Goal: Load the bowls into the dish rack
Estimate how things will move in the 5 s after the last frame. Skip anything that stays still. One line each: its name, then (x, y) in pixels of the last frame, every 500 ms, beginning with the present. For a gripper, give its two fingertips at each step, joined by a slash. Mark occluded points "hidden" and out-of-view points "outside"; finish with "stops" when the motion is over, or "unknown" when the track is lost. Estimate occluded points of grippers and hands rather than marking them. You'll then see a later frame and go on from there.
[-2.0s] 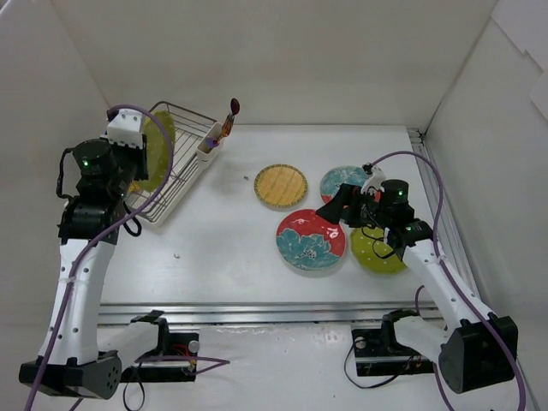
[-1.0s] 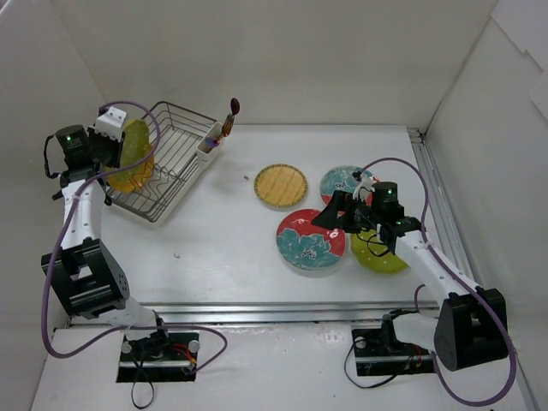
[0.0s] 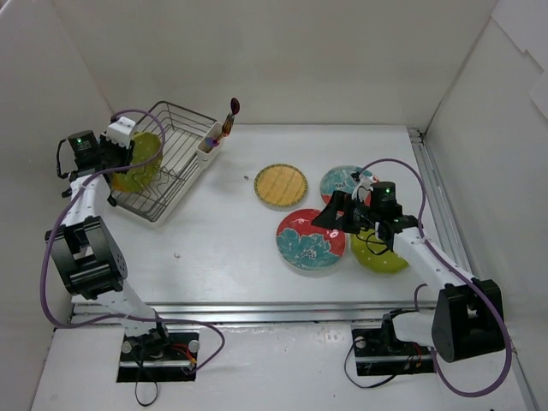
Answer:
green polka-dot plate: (380, 248) (380, 248) (380, 248) (380, 248) (380, 248) (350, 239) (319, 229) (313, 227) stops
red and teal floral plate: (311, 239) (311, 239) (311, 239) (311, 239) (311, 239) (283, 235) (252, 232) (247, 231) (246, 231) (243, 232) (241, 233)
red and teal floral plate: (351, 192) (351, 192) (351, 192) (351, 192) (351, 192) (348, 187) (344, 182) stops
robot's left gripper: (125, 154)/(130, 156) (113, 145)/(131, 151) (118, 124)/(143, 129) (220, 180)/(239, 184) (232, 237)/(249, 240) (234, 242)/(250, 244) (231, 241)/(248, 244) (241, 247)/(257, 249) (244, 248)/(261, 250) stops
robot's right gripper: (313, 222)/(329, 225) (313, 222)/(329, 225) (330, 219)/(348, 224) (360, 226)/(373, 235) (350, 236)/(358, 241) (337, 232)/(339, 232) (290, 211)/(291, 212) (324, 213)/(328, 214) (340, 230)/(345, 232) (337, 234)/(338, 235) (339, 231)/(339, 231)

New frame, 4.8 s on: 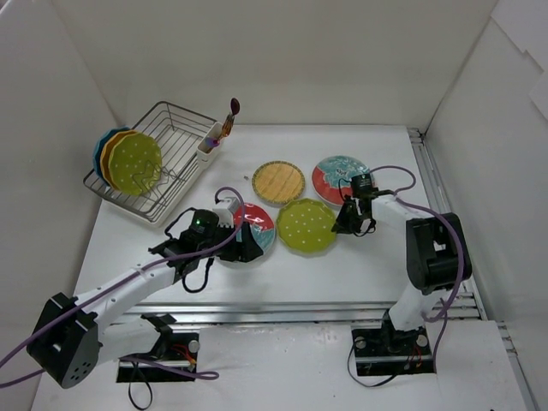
green polka-dot plate: (307, 226) (315, 223) (316, 222) (314, 224) (312, 227) (312, 231) (311, 235) (295, 227) (234, 168) (160, 141) (144, 150)
robot's left gripper: (244, 248)/(261, 250) (251, 247)/(268, 246) (265, 241)/(282, 238) (283, 232)/(297, 228) (294, 228)/(301, 225) (298, 229)/(304, 227) (300, 229)/(302, 228) (282, 227)/(284, 226) (213, 164)/(217, 165) (139, 135)/(144, 136) (129, 144)/(133, 146)
robot's right gripper: (334, 230)/(334, 230) (347, 226)/(348, 227) (346, 223)/(347, 223) (344, 224)/(344, 224) (342, 226)/(343, 226) (342, 227)/(343, 227) (340, 225)/(345, 228) (336, 217)/(351, 226) (338, 213)/(355, 220) (337, 213)/(353, 219) (333, 217)/(349, 224)

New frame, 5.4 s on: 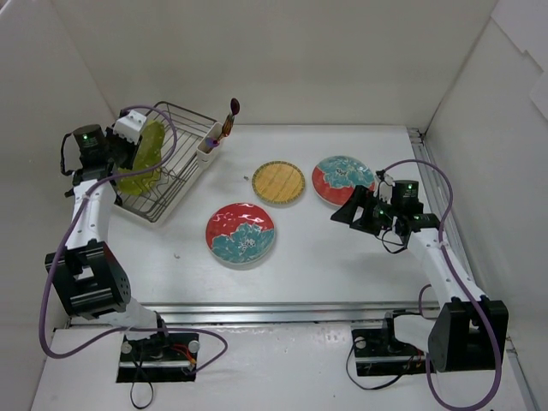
green polka-dot plate: (147, 155) (152, 163) (148, 164) (143, 166) stops
red and teal floral plate: (241, 233) (241, 233) (241, 233) (241, 233) (241, 233) (241, 233) (246, 232) (257, 229) (267, 227) (269, 221) (271, 223)
robot's left gripper: (129, 145)/(133, 147) (136, 156)/(139, 158) (132, 159)/(138, 161) (119, 150)/(134, 154) (107, 111)/(137, 114) (146, 176)/(171, 175) (157, 200)/(179, 196) (177, 204)/(195, 200) (209, 222)/(224, 218) (226, 225)/(240, 220) (246, 222)/(255, 219)
robot's right gripper: (333, 217)/(348, 224) (332, 218)/(348, 225) (332, 218)/(347, 225) (330, 219)/(345, 227) (301, 223)/(314, 229) (265, 226)/(276, 231) (252, 225)/(256, 228) (269, 233)/(269, 233) (291, 223)/(291, 224) (295, 216)/(295, 217) (296, 216)/(296, 216)

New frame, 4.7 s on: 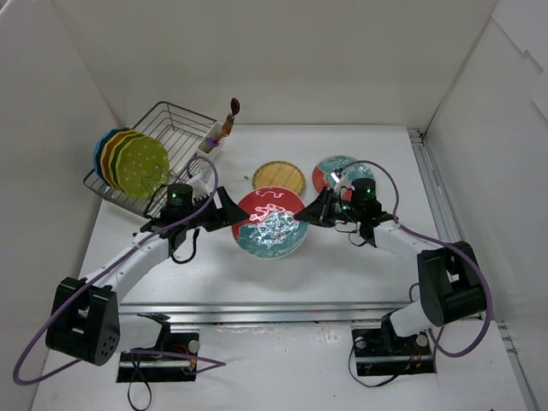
red and teal floral plate: (270, 222) (271, 223) (276, 222) (278, 221) (279, 221) (283, 222) (274, 222) (258, 222) (226, 183) (156, 154) (141, 156)
robot's left gripper: (234, 220)/(247, 215) (251, 221)/(256, 219) (256, 220)/(257, 220) (259, 219)/(260, 219) (259, 220)/(261, 220) (264, 221)/(265, 221) (260, 220)/(261, 220) (240, 221)/(241, 221) (207, 185)/(209, 186) (135, 142)/(137, 142) (128, 139)/(129, 139)
robot's right gripper: (295, 216)/(296, 216) (297, 217)/(297, 217) (300, 217)/(300, 218) (302, 217)/(303, 217) (303, 216)/(303, 217) (300, 215)/(305, 218) (296, 214)/(304, 219) (305, 200)/(315, 205) (321, 201)/(338, 202) (318, 208)/(335, 210) (313, 214)/(327, 220)

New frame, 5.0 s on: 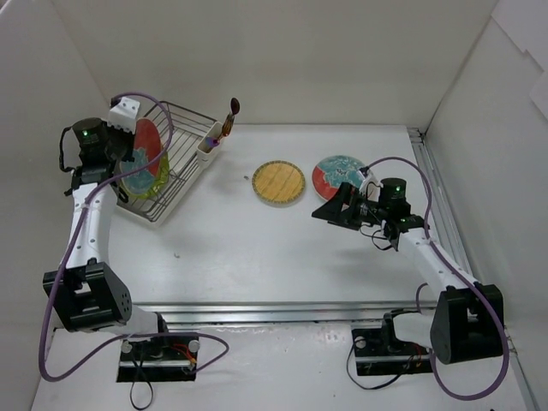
red and teal floral plate: (140, 157) (131, 141) (137, 149) (145, 158) (152, 165) stops
red and teal floral plate: (343, 181) (343, 181) (343, 181) (343, 181) (343, 181) (343, 181) (343, 181) (342, 180) (339, 177) (338, 185) (334, 195)
robot's left gripper: (129, 137)/(130, 138) (121, 120)/(122, 120) (129, 128)/(129, 129) (136, 136)/(136, 137) (150, 147)/(151, 148) (135, 136)/(148, 143) (134, 109)/(164, 115) (212, 177)/(238, 178) (191, 203)/(217, 197) (209, 205)/(230, 202) (235, 211)/(254, 208)
robot's right gripper: (313, 214)/(327, 220) (312, 214)/(326, 221) (312, 215)/(326, 222) (311, 216)/(325, 222) (311, 216)/(325, 223) (312, 217)/(326, 224) (341, 205)/(358, 218) (348, 199)/(361, 216) (352, 185)/(358, 197) (358, 195)/(358, 195) (359, 204)/(359, 204)

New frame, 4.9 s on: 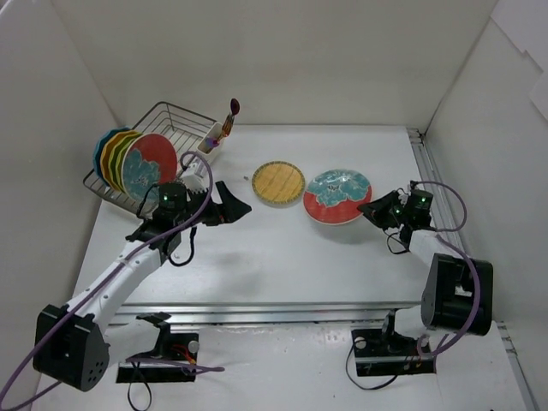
red and teal floral plate: (337, 196) (324, 190) (317, 195) (315, 197) (313, 204) (282, 199) (190, 151) (160, 148) (156, 161) (159, 167) (159, 171)
robot's left gripper: (231, 209)/(250, 206) (258, 198)/(275, 195) (285, 198)/(297, 196) (297, 199)/(300, 198) (296, 204)/(298, 204) (266, 199)/(268, 199) (170, 144)/(173, 145) (137, 138)/(140, 139) (138, 154)/(141, 156) (147, 165)/(150, 166) (132, 151)/(153, 157)
robot's right gripper: (359, 206)/(359, 207) (351, 201)/(352, 201) (347, 204)/(347, 204) (345, 205)/(345, 205) (344, 211)/(347, 213) (342, 206)/(355, 213) (342, 207)/(356, 215) stops

